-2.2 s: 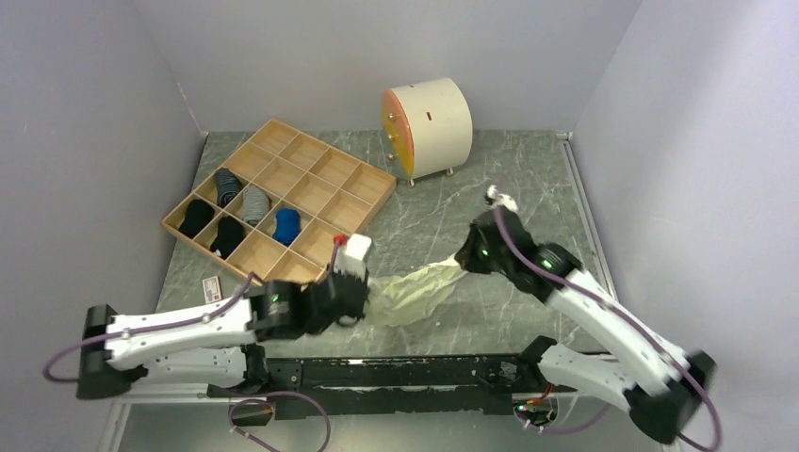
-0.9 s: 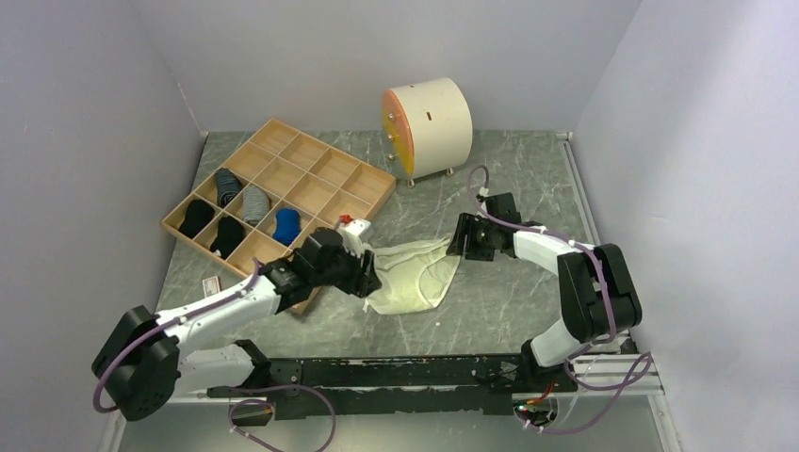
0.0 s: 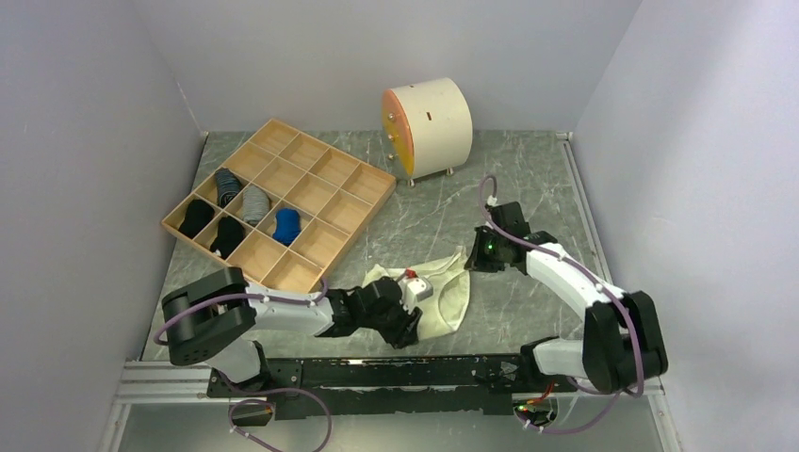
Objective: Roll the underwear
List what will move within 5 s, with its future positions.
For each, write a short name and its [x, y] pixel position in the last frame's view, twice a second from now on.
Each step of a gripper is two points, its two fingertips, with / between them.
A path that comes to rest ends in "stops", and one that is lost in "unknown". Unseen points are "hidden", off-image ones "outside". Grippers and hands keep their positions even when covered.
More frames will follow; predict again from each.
pale yellow underwear: [424, 296] [425, 315] [426, 321] [426, 321] [426, 321] [423, 313] [419, 303] [423, 296] [427, 291] stops
robot's left gripper: [410, 334]/[417, 342] [405, 328]/[423, 350] [368, 293]/[393, 309] [361, 290]/[384, 302] [367, 287]/[384, 297] [378, 288]/[378, 288] [362, 273]/[363, 274] [356, 266]/[368, 270] [361, 272]/[378, 279] [359, 290]/[374, 294] [356, 286]/[374, 292]
robot's right gripper: [468, 267]/[468, 267] [473, 259]/[492, 264] [457, 267]/[471, 271] [459, 266]/[471, 269] [462, 266]/[468, 267] [466, 265]/[466, 265] [472, 256]/[472, 256] [473, 239]/[478, 241] [472, 243]/[488, 247] [484, 262]/[486, 262] [487, 250]/[498, 254]

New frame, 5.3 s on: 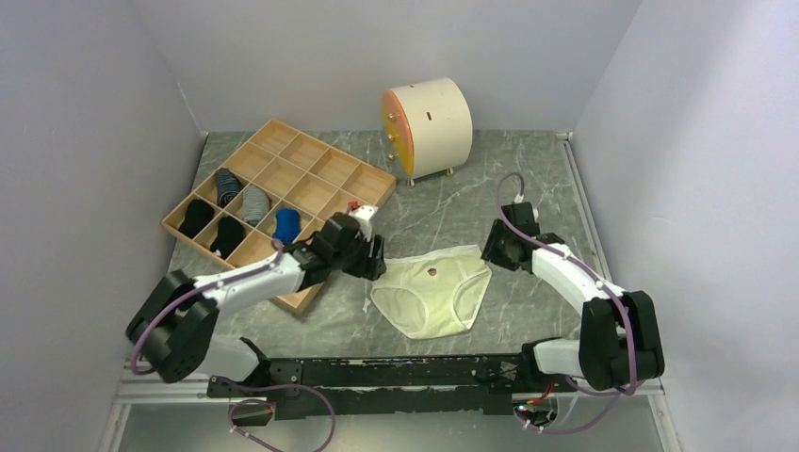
robot's left gripper: [366, 263]/[385, 269] [409, 242]/[424, 254] [453, 247]/[465, 261] [456, 244]/[464, 251] [456, 244]/[463, 249] [436, 221]/[458, 236] [366, 262]/[391, 268] [365, 266]/[386, 269] [374, 261]/[383, 262] [381, 257]/[381, 257] [381, 243]/[382, 243]
robot's right gripper: [484, 256]/[496, 261] [484, 263]/[497, 270] [485, 263]/[493, 270] [487, 268]/[490, 270] [498, 267]/[499, 267] [481, 239]/[496, 249] [471, 244]/[486, 251] [465, 244]/[479, 247] [471, 245]/[478, 247] [478, 239]/[478, 239] [491, 233]/[491, 233]

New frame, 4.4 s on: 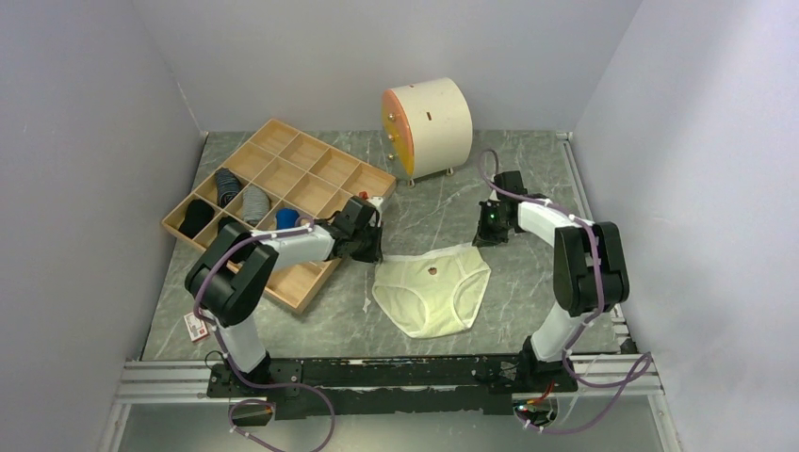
pale yellow underwear: [431, 291] [435, 275] [435, 286] [434, 289] [435, 269] stops
robot's left gripper: [381, 258]/[381, 258] [378, 236]/[378, 236] [372, 270]/[372, 270] [375, 247]/[375, 247] [385, 230]/[386, 230] [379, 224]/[397, 229] [391, 245]/[403, 248] [386, 246]/[403, 250] [365, 254]/[385, 256] [367, 256]/[378, 256] [372, 256]/[379, 255]
robot's right gripper: [475, 244]/[475, 244] [489, 230]/[489, 230] [500, 250]/[500, 250] [487, 251]/[487, 251] [486, 231]/[488, 232] [489, 217]/[497, 221] [484, 243]/[485, 243] [483, 227]/[494, 232] [435, 223]/[447, 226] [415, 223]/[425, 226] [386, 223]/[396, 226]

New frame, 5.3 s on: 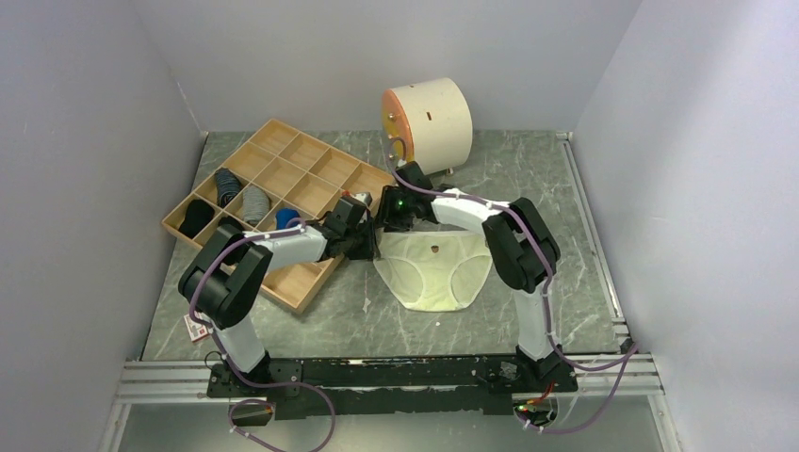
pale yellow underwear: [434, 268] [434, 268] [434, 268] [432, 267] [432, 267] [438, 268] [446, 268] [450, 267] [454, 267] stops
robot's left gripper: [373, 256]/[379, 255] [373, 256]/[377, 256] [373, 256]/[378, 256] [373, 256]/[381, 255] [375, 258]/[376, 258] [400, 242]/[400, 242] [440, 249]/[440, 249] [466, 256]/[466, 256] [483, 258]/[483, 258] [491, 254]/[491, 254] [486, 262]/[501, 261]
robot's right gripper: [374, 227]/[385, 230] [375, 230]/[385, 232] [379, 231]/[382, 231] [381, 231]/[381, 231] [379, 231]/[379, 231] [399, 216]/[399, 216] [432, 217]/[432, 217] [464, 219]/[464, 219] [476, 225]/[476, 225] [479, 222]/[479, 222] [478, 219]/[487, 224]

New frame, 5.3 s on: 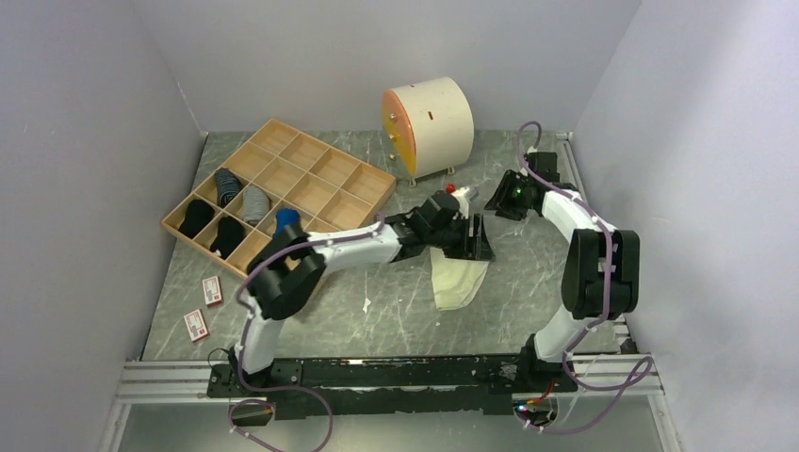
robot's left gripper: [477, 257]/[494, 258] [445, 253]/[457, 255] [444, 230]/[454, 231] [444, 234]/[453, 236] [440, 231]/[450, 234] [436, 226]/[451, 231] [442, 281]/[452, 285] [434, 285]/[447, 291] [428, 257]/[446, 262] [442, 228]/[455, 232] [432, 229]/[445, 233]
robot's right gripper: [487, 208]/[496, 213] [467, 226]/[468, 226] [469, 254]/[469, 254] [473, 266]/[473, 266] [476, 274]/[476, 275] [478, 231]/[479, 232] [474, 230]/[474, 230] [472, 228]/[475, 230] [483, 235]/[492, 240] [472, 249]/[474, 251] [472, 261]/[474, 261]

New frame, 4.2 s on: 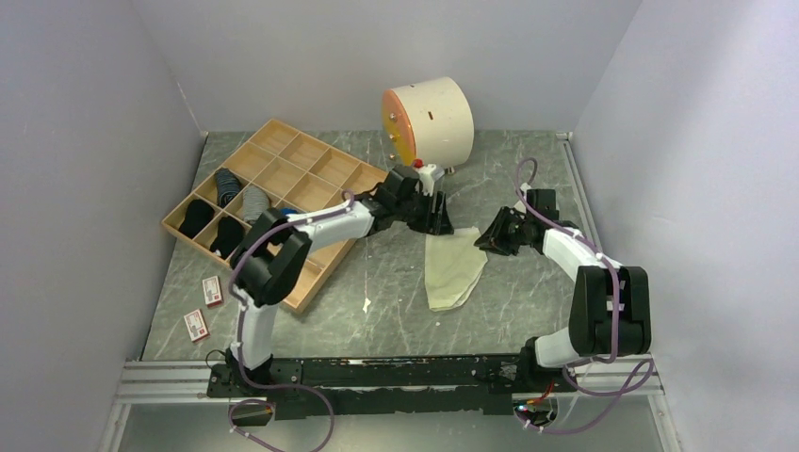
robot's left gripper: [439, 229]/[454, 232] [436, 232]/[449, 236] [430, 228]/[444, 233] [423, 217]/[442, 224] [412, 233]/[430, 239] [409, 235]/[426, 241] [409, 237]/[424, 242] [408, 238]/[423, 243] [407, 238]/[423, 243] [399, 234]/[416, 237] [387, 234]/[405, 234]
robot's right gripper: [476, 243]/[480, 246] [471, 257]/[473, 259] [472, 247]/[478, 249] [475, 240]/[488, 246] [478, 237]/[491, 243] [479, 240]/[486, 244] [477, 240]/[483, 243] [476, 240]/[478, 241] [471, 243]/[471, 243] [474, 236]/[474, 236] [456, 234]/[456, 234]

